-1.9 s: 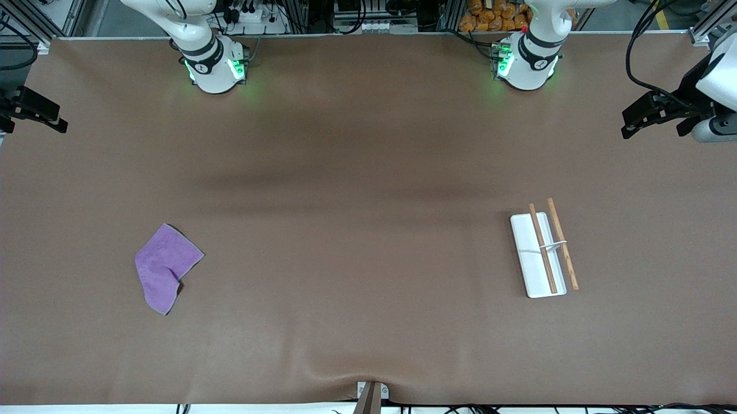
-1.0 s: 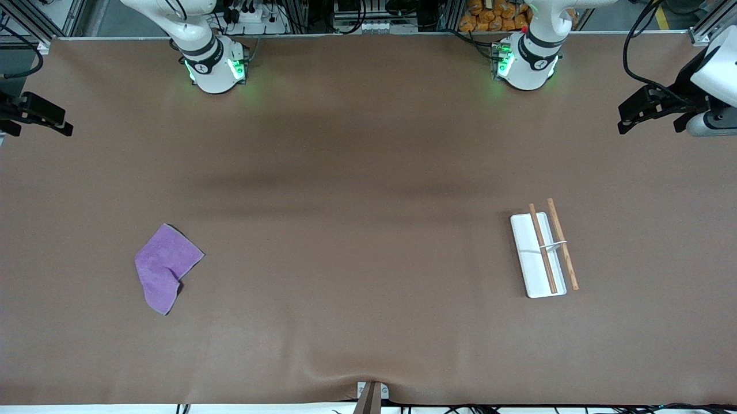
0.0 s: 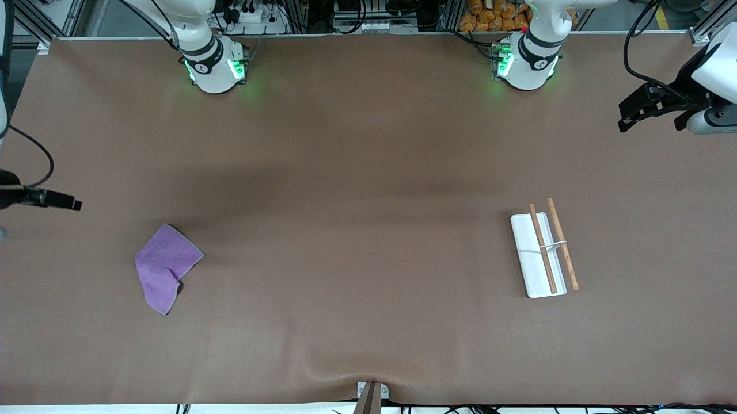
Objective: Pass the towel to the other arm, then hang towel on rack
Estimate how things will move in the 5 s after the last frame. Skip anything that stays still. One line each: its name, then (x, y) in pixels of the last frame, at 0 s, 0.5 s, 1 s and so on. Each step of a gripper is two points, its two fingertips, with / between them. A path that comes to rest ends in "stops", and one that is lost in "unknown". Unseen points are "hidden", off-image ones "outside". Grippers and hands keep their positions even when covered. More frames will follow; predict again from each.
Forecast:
purple towel: (167, 265) (167, 265) (167, 265) (167, 265) (167, 265) (167, 265) (167, 265) (167, 265) (156, 271) (165, 278) (229, 255)
robot's right gripper: (41, 202)/(78, 207) (62, 248)/(98, 248) (88, 264)/(123, 258) (104, 272)/(137, 266) (119, 265)/(149, 260) (124, 262)/(152, 258) (127, 263)/(155, 260) (141, 262)/(150, 262) (140, 266)/(141, 266) (134, 271)/(135, 270) (261, 245)/(262, 244)

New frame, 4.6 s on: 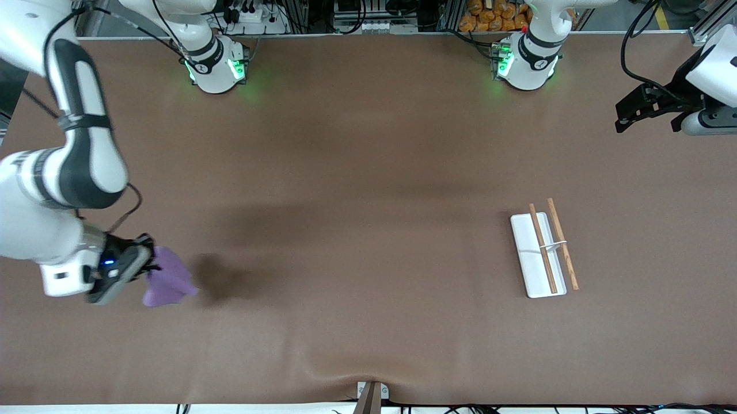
purple towel: (168, 279) (248, 248) (328, 216) (388, 190) (394, 186) (395, 189) (394, 190) (393, 191) stops
robot's left gripper: (619, 129)/(670, 127) (617, 135)/(667, 134) (591, 160)/(636, 160) (525, 190)/(560, 189) (465, 210)/(497, 201) (434, 214)/(464, 204) (411, 229)/(436, 214) (395, 223)/(419, 205) (395, 209)/(419, 192) (397, 204)/(417, 190) (399, 202)/(413, 192)
robot's right gripper: (153, 270)/(154, 269) (286, 235)/(287, 234) (346, 200)/(346, 199) (387, 174)/(388, 173) stops

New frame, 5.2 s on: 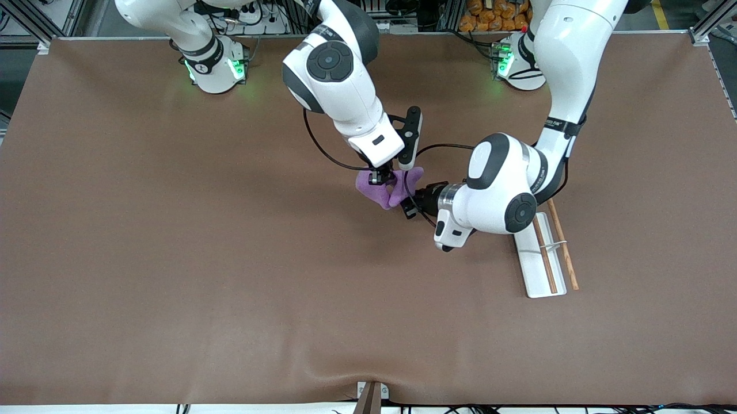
purple towel: (388, 187) (400, 197) (412, 207) (447, 211) (479, 214) (497, 223) (499, 241) (515, 247) (529, 251) (535, 250) (544, 248)
robot's left gripper: (401, 200)/(411, 193) (405, 199)/(407, 197) (412, 201)/(413, 200) (454, 197)/(455, 197) (495, 207)/(496, 207) (513, 220)/(514, 220) (512, 238)/(513, 238) (518, 246)/(519, 246) (547, 247)/(548, 248) (559, 245)/(560, 246) (574, 241)/(574, 242)
robot's right gripper: (391, 177)/(391, 176) (391, 177)/(391, 176) (389, 183)/(392, 171) (364, 202)/(374, 168) (249, 235)/(273, 202) (138, 214)/(177, 187) (72, 156)/(120, 138) (52, 129)/(102, 125) (16, 127)/(67, 129) stops

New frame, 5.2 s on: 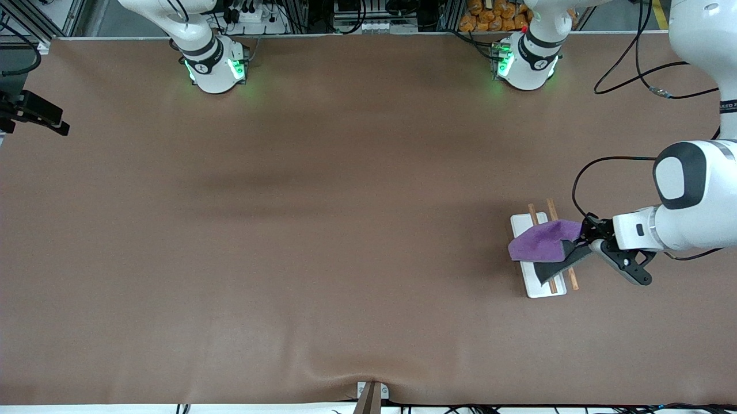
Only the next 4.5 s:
robot's left gripper: (578, 240)/(579, 240) (589, 238)/(590, 239) (589, 236)/(593, 239) (596, 227)/(617, 248) (614, 221)/(643, 245) (628, 211)/(663, 229) (641, 202)/(682, 210) (633, 188)/(676, 185) (651, 178)/(699, 173) (633, 149)/(685, 147)

